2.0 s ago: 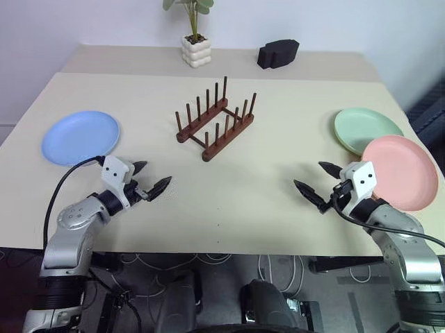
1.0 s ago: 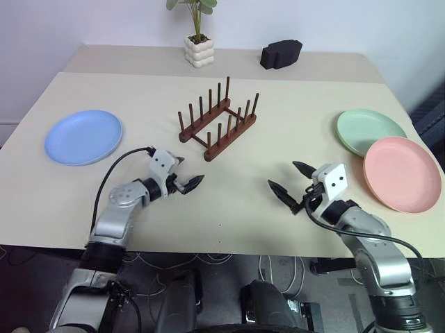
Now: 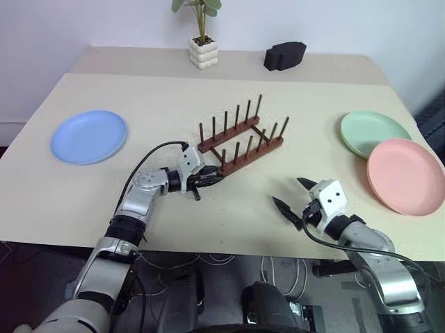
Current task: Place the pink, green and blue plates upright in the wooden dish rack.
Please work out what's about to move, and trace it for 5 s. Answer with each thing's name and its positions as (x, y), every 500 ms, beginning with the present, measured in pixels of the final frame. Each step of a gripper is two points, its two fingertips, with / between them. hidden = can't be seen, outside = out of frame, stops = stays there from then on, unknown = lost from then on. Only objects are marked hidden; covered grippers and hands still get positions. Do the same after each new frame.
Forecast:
wooden dish rack: (242, 142) (253, 154) (249, 151) (251, 149) (249, 142) (249, 139) stops
pink plate: (406, 177) (404, 175) (400, 173) (402, 174) (399, 172) (398, 172) (398, 172) (400, 172) (402, 173) (380, 145) (334, 117)
green plate: (376, 137) (374, 135) (369, 133) (373, 135) (368, 134) (367, 134) (368, 134) (369, 134) stops
left gripper: (219, 168)/(225, 177) (217, 173)/(221, 187) (206, 171)/(213, 192) (218, 192)/(222, 199) (217, 171)/(222, 177) (215, 164)/(219, 169) (215, 166)/(220, 171) (224, 172)/(227, 179) (232, 179)/(235, 186) (233, 178)/(236, 185) (231, 175)/(234, 182)
right gripper: (272, 196)/(296, 178) (279, 199)/(305, 182) (281, 195)/(302, 181) (287, 182)/(290, 179) (284, 166)/(287, 163) (285, 168)/(287, 165) (300, 175)/(303, 173) (332, 177)/(335, 175) (364, 179)/(367, 177) (352, 154)/(356, 152) (317, 129)/(322, 127)

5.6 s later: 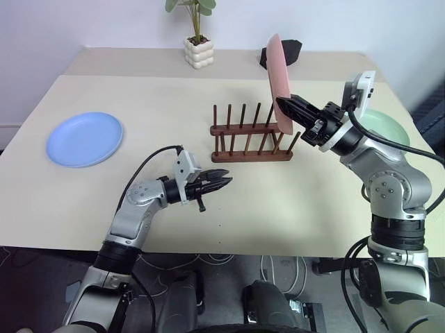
pink plate: (280, 84) (288, 89) (292, 108) stops
green plate: (373, 134) (373, 134) (373, 134) (371, 133) (378, 133) (399, 107) (393, 16) (254, 70) (256, 92) (259, 110) (259, 109)
left gripper: (229, 171)/(233, 178) (231, 169)/(234, 176) (228, 171)/(232, 178) (228, 172)/(231, 179) (229, 172)/(233, 179) (230, 171)/(233, 178) (229, 171)/(233, 178) (229, 171)/(232, 178) (228, 171)/(232, 178) (220, 163)/(226, 171) (160, 133)/(175, 140)
right gripper: (275, 99)/(281, 96) (287, 93)/(295, 91) (309, 87)/(334, 78) (359, 117)/(388, 108) (360, 149)/(364, 144) (370, 118)/(374, 115) (353, 16)/(359, 15) (253, 79)/(258, 77) (256, 83)/(261, 82) (257, 90)/(267, 83) (251, 108)/(275, 75)

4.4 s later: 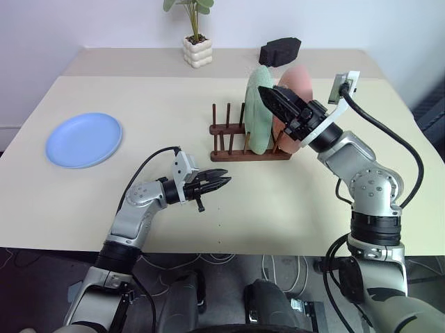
blue plate: (83, 140) (83, 140) (85, 137) (81, 137) (118, 118) (152, 68) (176, 72) (180, 76) (180, 75) (180, 70) (191, 46)
left gripper: (228, 171)/(232, 178) (190, 131)/(205, 142) (43, 141)/(54, 132) (54, 154)/(57, 154) (83, 127)/(86, 129) (105, 60)/(110, 58) (127, 57)/(133, 55) (132, 62)/(137, 59) (82, 42)/(112, 27) (24, 52)/(57, 36) (125, 125)/(153, 134)
right gripper: (258, 87)/(264, 86) (254, 103)/(280, 71) (238, 128)/(259, 94) (229, 147)/(244, 110) (229, 150)/(244, 114) (199, 140)/(207, 102) (185, 140)/(186, 113) (180, 134)/(179, 125) (181, 131)/(180, 127) (178, 123)/(178, 119) (173, 86)/(179, 81)

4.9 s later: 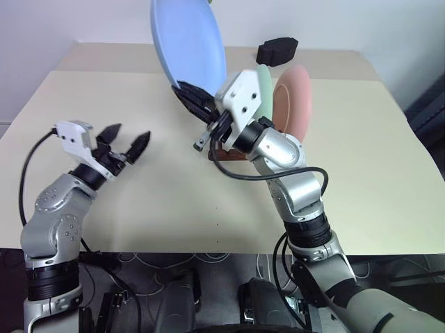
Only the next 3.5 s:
blue plate: (189, 43) (198, 57) (207, 72) (206, 82) (212, 96) (218, 109) (220, 109) (223, 110)
left gripper: (122, 123)/(150, 131) (138, 132)/(164, 144) (154, 141)/(179, 156) (165, 145)/(188, 164) (166, 146)/(188, 165) (166, 146)/(189, 166) (169, 149)/(192, 167) (173, 152)/(195, 170)
right gripper: (171, 86)/(177, 81) (182, 85)/(188, 81) (194, 84)/(200, 82) (198, 81)/(205, 80) (201, 79)/(210, 79) (204, 77)/(216, 78) (243, 116)/(267, 107) (294, 163)/(321, 144)

